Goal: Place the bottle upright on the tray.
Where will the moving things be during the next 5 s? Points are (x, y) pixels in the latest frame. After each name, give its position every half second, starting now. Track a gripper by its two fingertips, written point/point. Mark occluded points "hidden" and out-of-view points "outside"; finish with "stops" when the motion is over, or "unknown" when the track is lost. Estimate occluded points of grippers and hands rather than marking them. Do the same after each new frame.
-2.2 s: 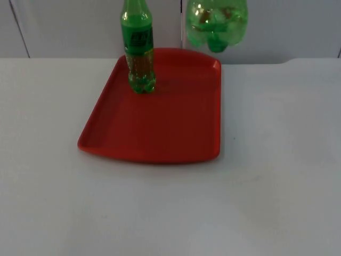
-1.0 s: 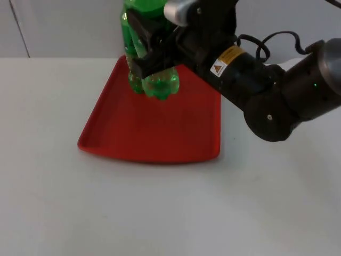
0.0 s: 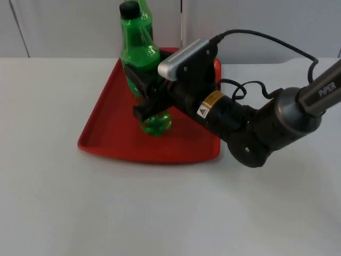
black robot gripper: (126, 68)/(159, 52) (123, 71)/(161, 50) (120, 74)/(163, 47) (134, 95)/(180, 61) (164, 110)/(212, 74) (186, 121)/(236, 86) (213, 125)/(266, 91) (238, 117)/(298, 83) (280, 82)/(330, 49) outside outside

